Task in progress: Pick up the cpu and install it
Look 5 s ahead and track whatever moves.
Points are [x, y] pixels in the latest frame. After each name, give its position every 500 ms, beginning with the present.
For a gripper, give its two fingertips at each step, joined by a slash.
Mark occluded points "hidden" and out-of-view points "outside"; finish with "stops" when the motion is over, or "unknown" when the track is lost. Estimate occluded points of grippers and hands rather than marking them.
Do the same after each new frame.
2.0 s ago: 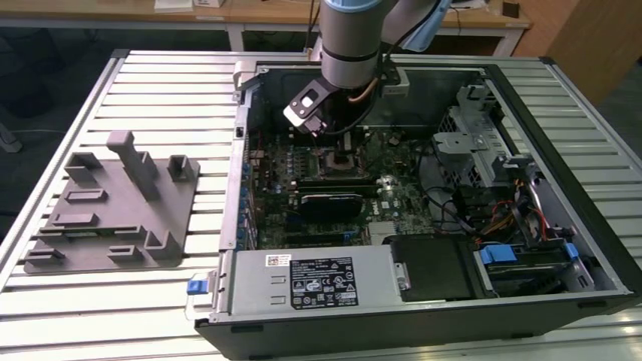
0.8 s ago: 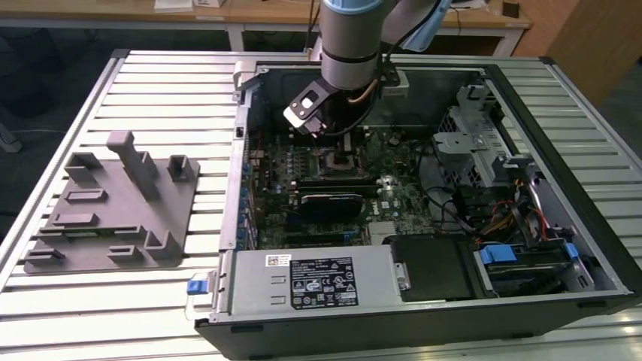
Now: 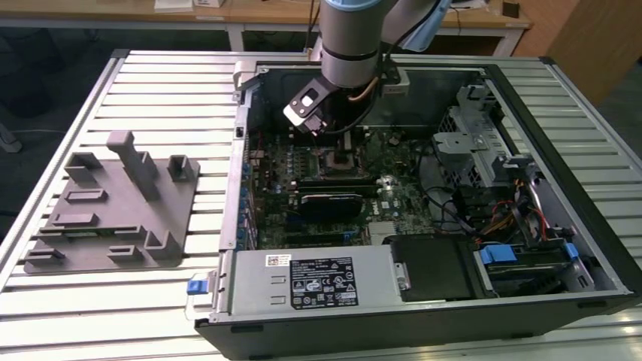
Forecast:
gripper: [339, 160]/[339, 160] [339, 157]/[339, 157] [341, 148]/[341, 147] [341, 143]/[341, 143] [342, 139]/[342, 139] [342, 137]/[342, 137] [342, 137]/[342, 136] [342, 137]/[342, 136] [342, 137]/[342, 137] [342, 142]/[342, 141] [341, 146]/[341, 146]

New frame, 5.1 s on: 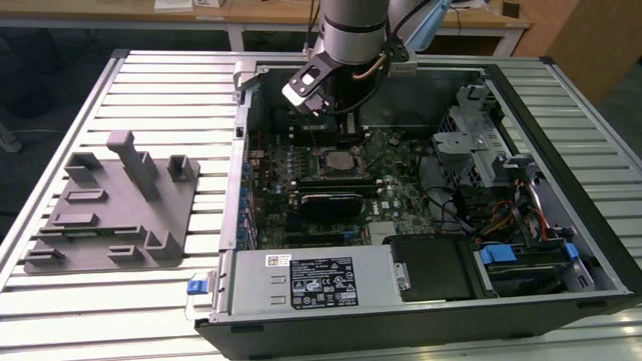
gripper: [341, 147]/[341, 147] [341, 151]/[340, 151] [341, 153]/[341, 153] [343, 153]/[343, 153] [343, 152]/[343, 152] [344, 147]/[344, 146] [345, 141]/[345, 140] [345, 136]/[345, 136] [346, 131]/[346, 131] [346, 131]/[346, 130] [354, 130]/[354, 130]

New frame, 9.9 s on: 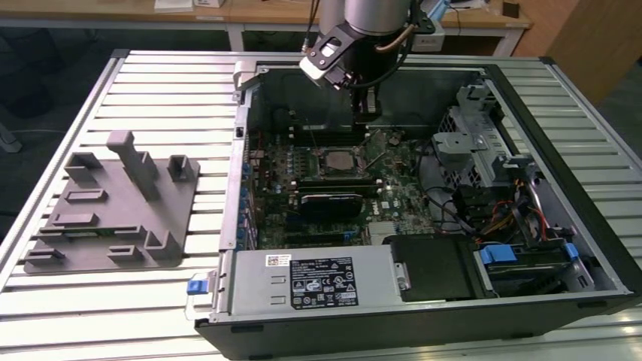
gripper: [356, 131]/[356, 131] [358, 131]/[358, 131] [369, 131]/[369, 130] [381, 131]/[381, 130] [392, 130]/[391, 130] [396, 130]/[396, 130] [396, 132]/[396, 132] [396, 135]/[396, 135] [395, 139]/[395, 139] stops

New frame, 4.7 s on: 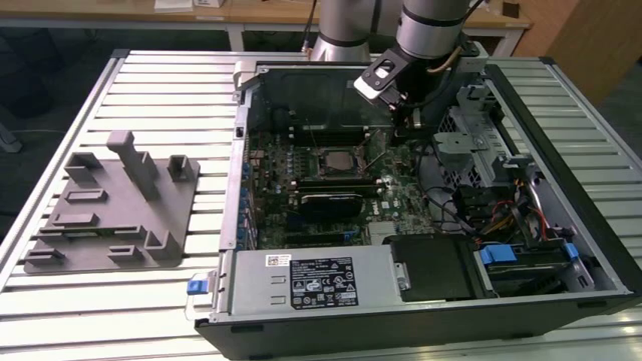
metal CPU socket retention plate: [373, 150] [373, 150] [372, 150] [367, 150] [363, 150] [358, 151] [345, 159] stops
gripper: [394, 142]/[394, 142] [393, 143]/[393, 143] [391, 143]/[391, 143] [387, 143]/[387, 142] [381, 143]/[381, 142] [372, 143]/[372, 143] [364, 143]/[364, 143] [361, 143]/[361, 143] [361, 143]/[361, 143] [357, 144]/[357, 144] [353, 146]/[353, 146]

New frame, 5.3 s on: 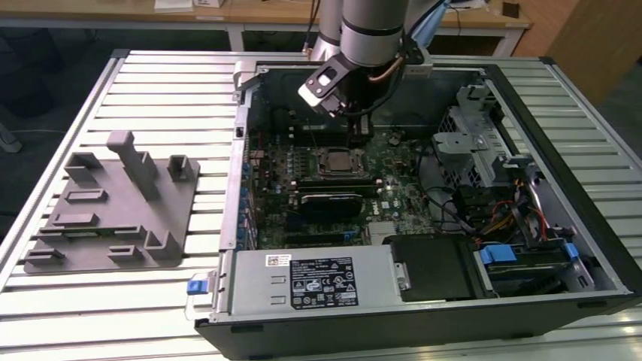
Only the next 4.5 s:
gripper: [352, 147]/[352, 147] [350, 149]/[350, 149] [349, 149]/[349, 149] [349, 149]/[349, 149] [342, 150]/[342, 150] [339, 152]/[339, 151] stops

